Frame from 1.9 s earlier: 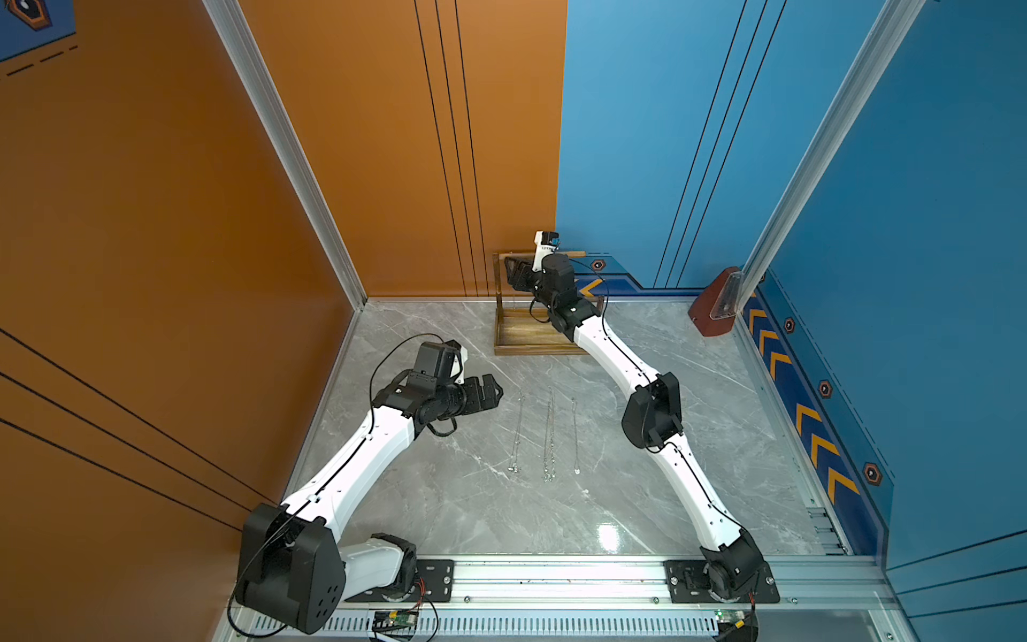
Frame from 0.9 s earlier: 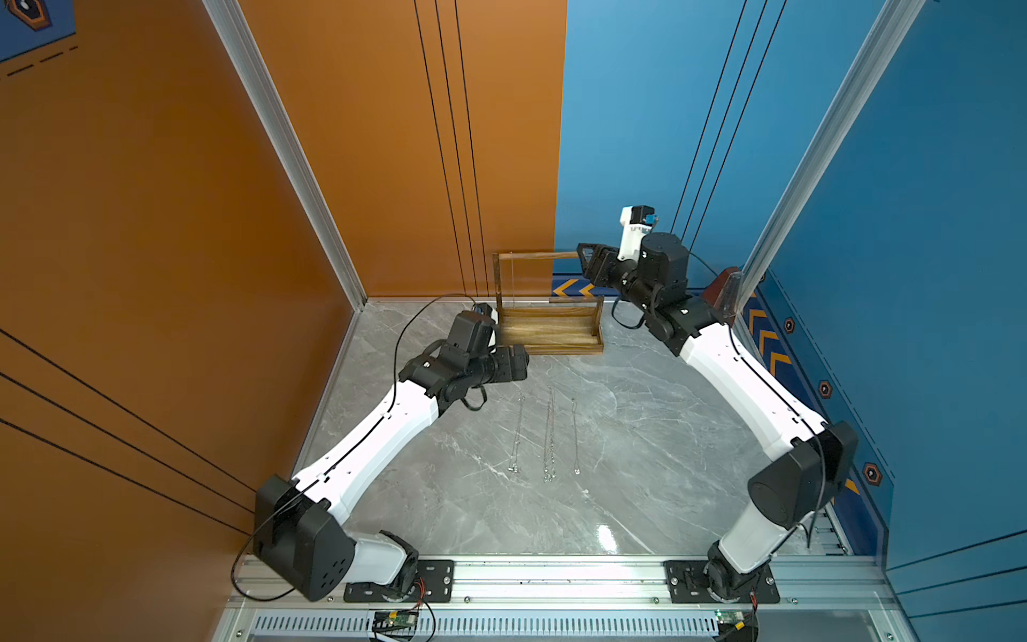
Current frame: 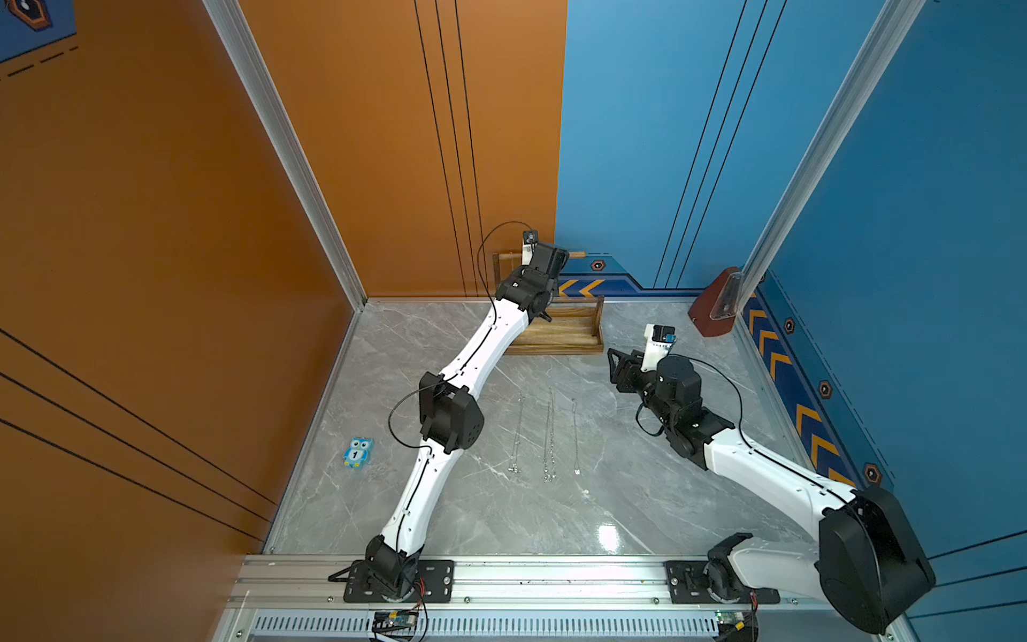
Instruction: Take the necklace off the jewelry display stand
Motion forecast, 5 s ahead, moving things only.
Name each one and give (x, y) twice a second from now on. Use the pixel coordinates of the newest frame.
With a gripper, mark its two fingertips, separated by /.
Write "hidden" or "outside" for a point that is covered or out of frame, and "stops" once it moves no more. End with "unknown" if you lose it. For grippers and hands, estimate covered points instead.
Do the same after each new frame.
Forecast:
robot's left gripper: (524, 275)/(541, 274) (503, 272)/(519, 270) (500, 272)/(515, 269) (504, 272)/(516, 269) (507, 267)/(510, 266) (511, 265)/(511, 265) (522, 262)/(523, 262) (535, 257)/(536, 257) (558, 251)/(559, 251) (576, 252)/(577, 251) (592, 246)/(593, 245)

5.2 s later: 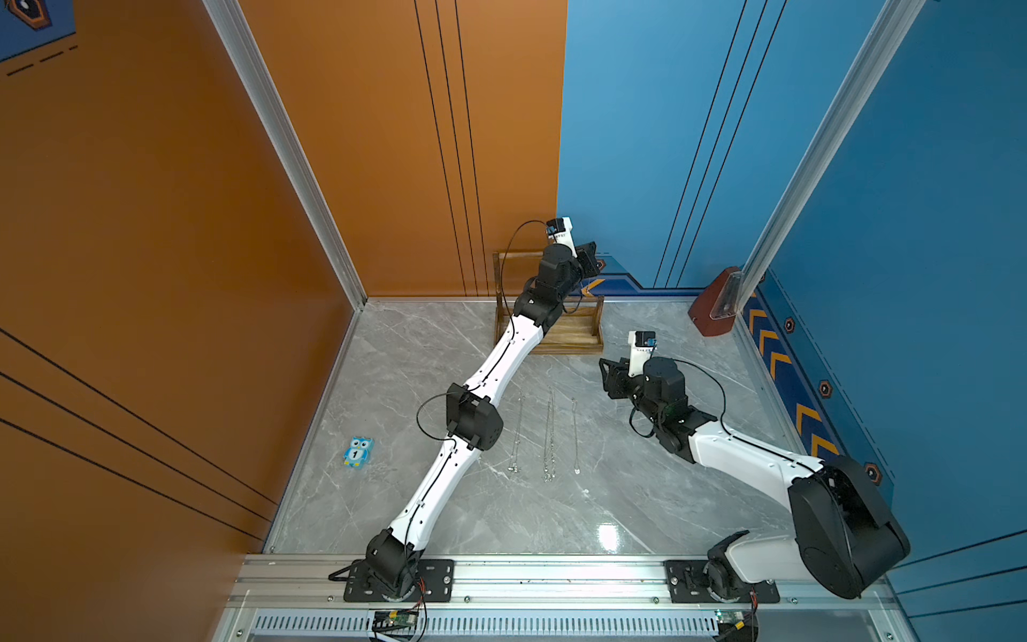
thin silver pendant necklace: (603, 286) (603, 286) (603, 286) (607, 282) (616, 274) (626, 266) (621, 309) (609, 365) (590, 389) (570, 405) (557, 416)
robot's left gripper: (595, 243)/(595, 243) (600, 244)/(601, 244) (596, 245)/(596, 245) (601, 242)/(602, 242) (605, 194)/(606, 193) (629, 214)/(630, 214) (643, 265)/(644, 266) (630, 326)/(631, 327) (595, 354)/(596, 355) (570, 368)/(571, 369) (560, 376)/(562, 377)
robot's right gripper: (601, 361)/(620, 361) (601, 361)/(620, 361) (601, 361)/(620, 361) (606, 360)/(626, 360) (635, 348)/(655, 352) (680, 353)/(700, 361) (692, 352)/(708, 361) (656, 359)/(666, 362) (601, 394)/(609, 386) (574, 408)/(583, 400) (558, 417)/(566, 408)

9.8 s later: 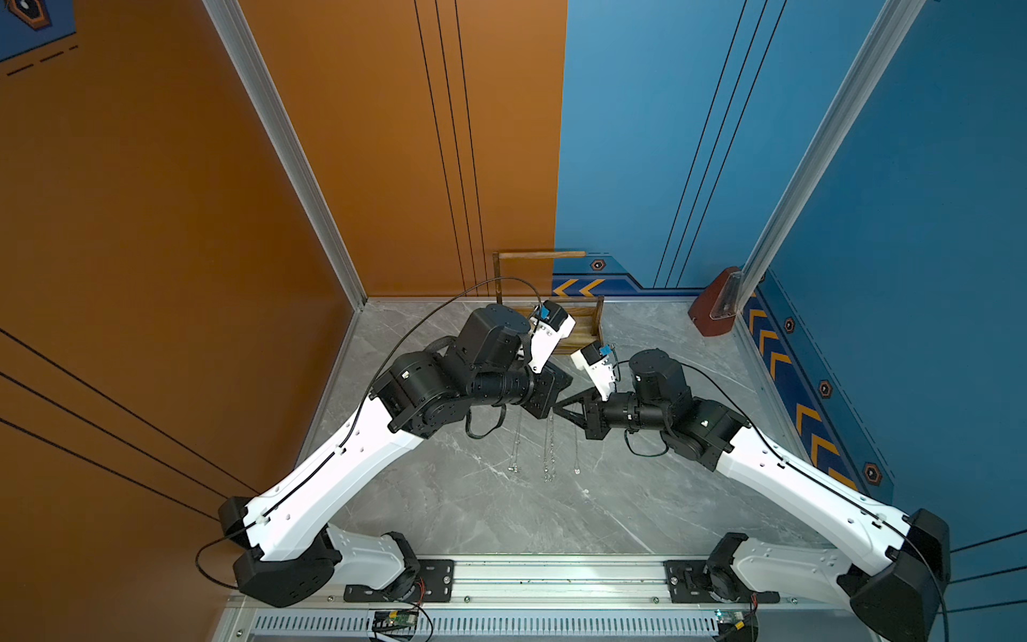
thin silver pendant necklace: (563, 421) (575, 423) (587, 426) (598, 429) (603, 432) (607, 435) (612, 439) (619, 441) (624, 447) (622, 450) (614, 440)
robot's left gripper: (570, 381)/(571, 381) (575, 379)/(576, 380) (597, 392)/(599, 393) (605, 391)/(606, 392) (613, 398)/(614, 398) (617, 403)/(618, 403) (618, 405)/(619, 405) (623, 414)/(624, 414) (629, 428)/(630, 428) (625, 433)/(626, 433) (610, 419)/(611, 420)
robot's right gripper: (554, 409)/(554, 408) (563, 413)/(564, 412) (594, 414)/(607, 408) (609, 430)/(624, 422) (590, 446)/(607, 430) (585, 432)/(597, 421) (588, 429)/(591, 426) (598, 442)/(599, 442) (614, 474)/(615, 474) (618, 485)/(619, 485) (613, 470)/(615, 471)

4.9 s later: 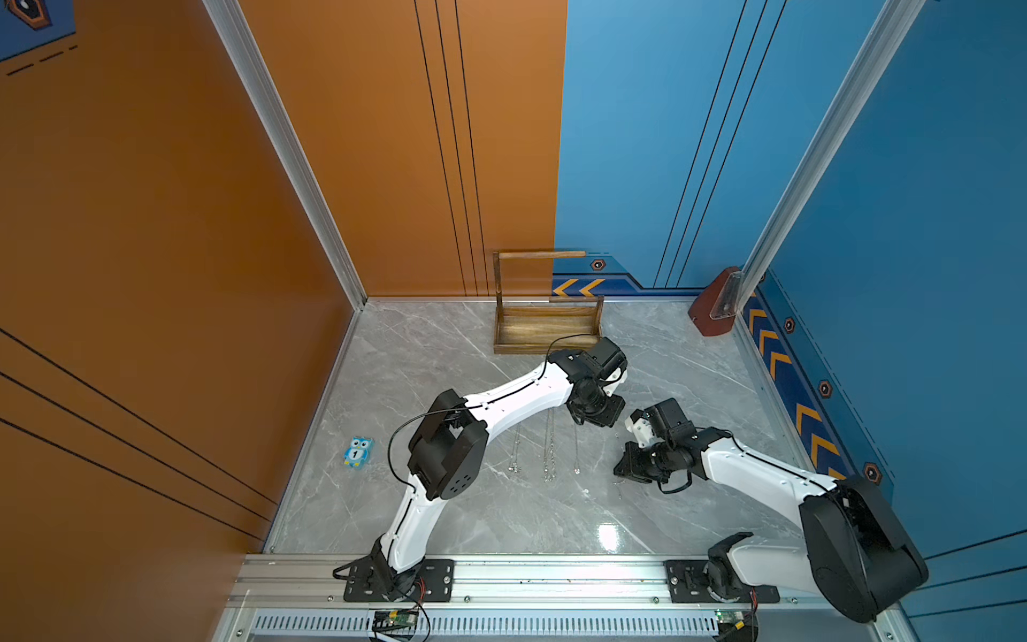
robot's left gripper: (611, 422)/(612, 422) (612, 405)/(612, 406) (608, 402)/(608, 402) (604, 395)/(605, 395) (600, 392)/(601, 393) (592, 383)/(615, 387) (599, 370)/(633, 380) (563, 374)/(602, 391) (472, 358)/(516, 364) (390, 362)/(435, 350) (373, 351)/(414, 335)
robot's right gripper: (615, 473)/(616, 473) (605, 455)/(612, 458) (601, 443)/(616, 448) (615, 439)/(638, 449) (628, 439)/(652, 450) (633, 437)/(658, 449) (656, 431)/(683, 448) (681, 430)/(709, 454) (707, 434)/(736, 464) (719, 406)/(753, 435) (658, 371)/(700, 379)

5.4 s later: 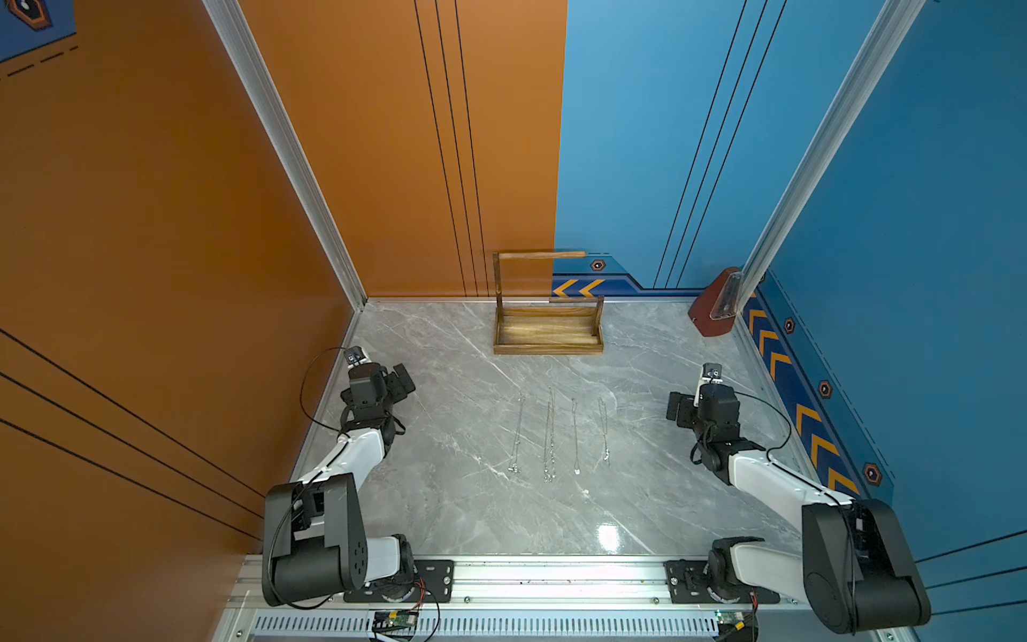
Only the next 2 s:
robot's left gripper: (362, 386)/(399, 368) (390, 381)/(429, 374) (411, 392)/(449, 394) stops

